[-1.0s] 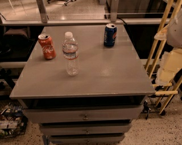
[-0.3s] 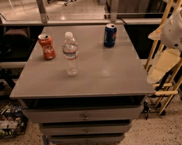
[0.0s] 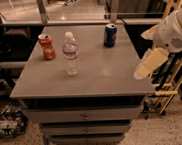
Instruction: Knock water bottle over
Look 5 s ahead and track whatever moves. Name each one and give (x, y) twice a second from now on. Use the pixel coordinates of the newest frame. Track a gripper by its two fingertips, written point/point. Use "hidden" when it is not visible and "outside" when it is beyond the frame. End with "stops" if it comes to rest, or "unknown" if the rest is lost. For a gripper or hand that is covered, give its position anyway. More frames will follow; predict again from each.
clear plastic water bottle: (71, 55) (71, 55) (71, 55) (71, 55) (71, 55) (71, 55) (71, 55) (69, 55) (65, 56) (56, 64) (48, 71)
robot gripper with yellow fingers: (137, 76)/(142, 35) (113, 70)/(124, 35) (96, 63)/(108, 31) (88, 68)/(102, 37) (80, 74)/(96, 42) (72, 74)/(89, 43) (66, 71)/(85, 40) (60, 67)/(79, 39) (54, 63)/(69, 42) (49, 61)/(59, 48) (45, 59)/(49, 53)

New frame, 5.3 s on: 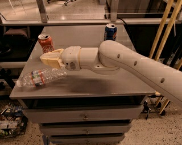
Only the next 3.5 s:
robot gripper with yellow fingers: (41, 58)/(42, 56) (42, 57)/(43, 56) (45, 56)/(46, 55) (55, 53)/(56, 51) (66, 49)/(67, 47) (73, 48)/(74, 46) (75, 47)/(76, 46) (71, 57)/(82, 38)

